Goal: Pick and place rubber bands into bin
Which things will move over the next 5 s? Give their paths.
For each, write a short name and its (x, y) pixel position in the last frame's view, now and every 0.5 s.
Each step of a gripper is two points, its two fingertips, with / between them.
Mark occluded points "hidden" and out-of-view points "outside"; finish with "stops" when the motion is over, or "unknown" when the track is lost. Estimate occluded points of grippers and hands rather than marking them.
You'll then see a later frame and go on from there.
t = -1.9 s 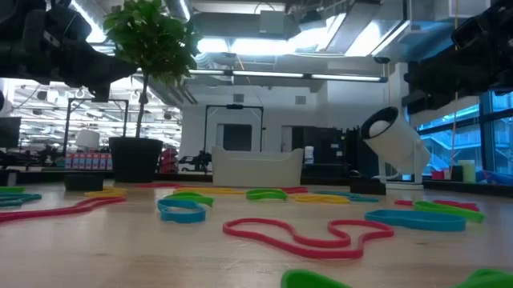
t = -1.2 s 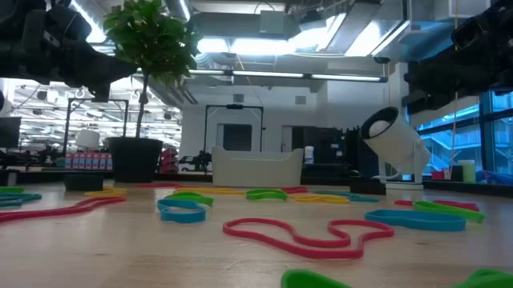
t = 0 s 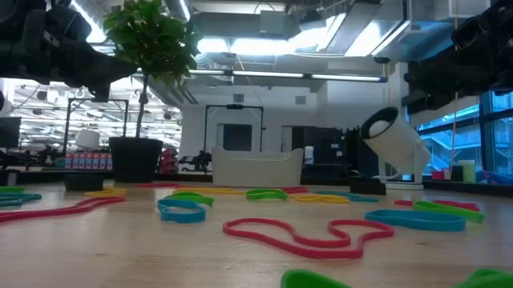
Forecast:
black rubber band: (368, 188) (368, 188) (368, 188) (368, 188) (368, 188) (368, 188) (368, 188) (368, 188) (336, 156) (287, 107) hidden
robot's right gripper: (420, 65)/(405, 78) (412, 60)/(400, 73) (398, 60)/(393, 71) (364, 71)/(367, 76) (361, 149)/(369, 150) (374, 188)/(380, 186) (363, 179)/(368, 179) (370, 194)/(374, 193) (346, 161)/(346, 161) (259, 127)/(259, 127) (254, 173)/(257, 172)

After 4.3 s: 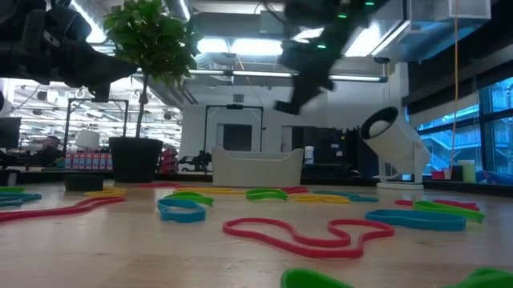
robot's left gripper: (135, 69)/(135, 69) (135, 69)/(135, 69) (135, 69)/(135, 69) (135, 69)/(135, 69) (135, 69)/(135, 69) (136, 57)/(136, 57) (137, 50)/(137, 49) (141, 81)/(141, 81) (110, 126)/(110, 126) (37, 176)/(37, 176) outside
robot's right gripper: (286, 113)/(286, 113) (253, 167)/(254, 166) (256, 159)/(262, 159) (296, 113)/(298, 114) (337, 115)/(337, 115) (344, 127)/(344, 127) (347, 132)/(347, 132) stops

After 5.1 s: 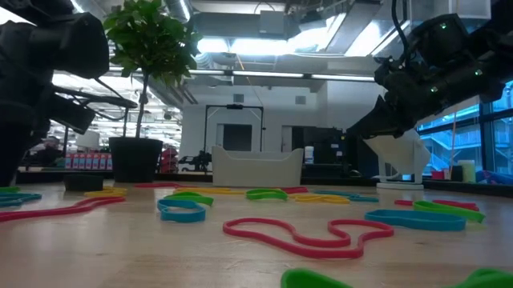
green rubber band: (7, 190) (8, 189) (6, 189) (10, 185) (14, 189) (14, 189) (20, 186) (117, 125) hidden hidden hidden
robot's left gripper: outside (7, 183)/(4, 184) outside (9, 172)/(9, 172) (65, 136)/(65, 136) outside outside (114, 114)/(114, 114) (241, 97)/(241, 97) (262, 142)/(262, 142) (254, 161)/(259, 161)

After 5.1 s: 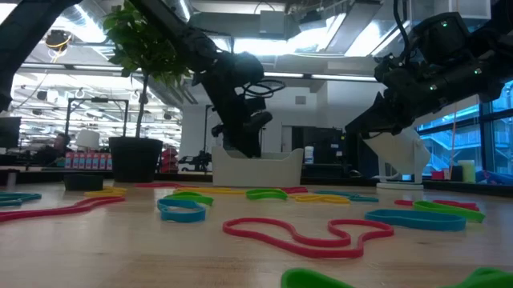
red rubber band: (292, 190) (292, 190) (292, 190) (292, 190) (294, 190) (304, 172) (305, 143) (261, 93) (263, 158) hidden hidden
robot's left gripper: (253, 158)/(260, 158) (230, 126)/(236, 126) (182, 128)/(182, 128) (168, 126)/(168, 126) (153, 128)/(153, 128) (153, 127)/(153, 127) (153, 127)/(153, 127) (156, 126)/(156, 126) (157, 126)/(157, 126) (160, 125)/(160, 124) (170, 113)/(169, 111)
robot's right gripper: (345, 129)/(345, 129) (344, 128)/(345, 128) (334, 109)/(334, 110) (300, 137)/(301, 138) (297, 185)/(305, 184) (308, 192)/(309, 192) (312, 123)/(312, 123) (269, 95)/(269, 95) (269, 158)/(271, 158) (273, 140)/(278, 139) (312, 108)/(313, 109)

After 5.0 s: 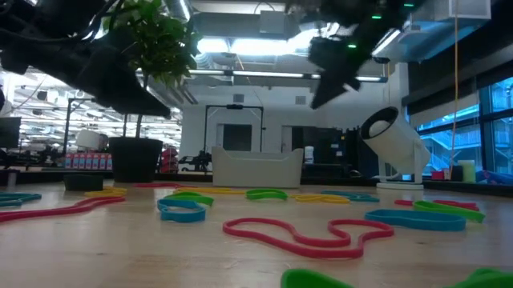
yellow rubber band: (222, 192) (222, 192) (222, 192) (222, 192) (227, 169) (232, 147) (237, 124) hidden hidden hidden hidden
robot's left gripper: (170, 113)/(169, 111) (182, 99)/(183, 98) (219, 92)/(221, 91) (229, 146)/(231, 146) (218, 192)/(218, 195) (217, 190)/(217, 190) (254, 95)/(255, 95) (262, 111)/(262, 111) (258, 152)/(260, 153) (238, 117)/(241, 116) (182, 98)/(182, 97)
robot's right gripper: (312, 108)/(313, 109) (363, 158)/(363, 159) (372, 169)/(372, 169) (368, 165)/(368, 165) (365, 161)/(366, 161) (366, 161)/(366, 161) (365, 160)/(365, 160) (363, 158)/(363, 158) (362, 156)/(362, 156) (362, 156)/(362, 156) (371, 163)/(370, 163)

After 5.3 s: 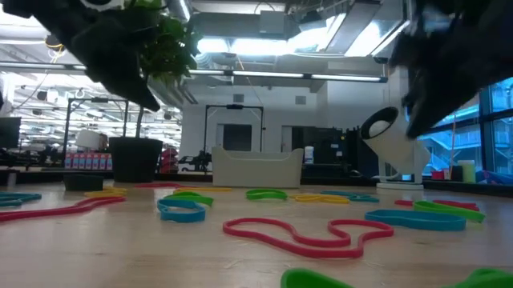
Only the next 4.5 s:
robot's left gripper: (158, 110)/(158, 110) (148, 117)/(148, 117) (139, 111)/(139, 111) (135, 107)/(135, 107) (138, 106)/(138, 106) (133, 108)/(133, 108) (116, 108)/(116, 108) (115, 103)/(115, 103) stops
robot's right gripper: (414, 137)/(414, 137) outside outside outside outside outside (347, 28)/(347, 28) (266, 53)/(266, 53) (251, 122)/(251, 122) (256, 157)/(258, 157)

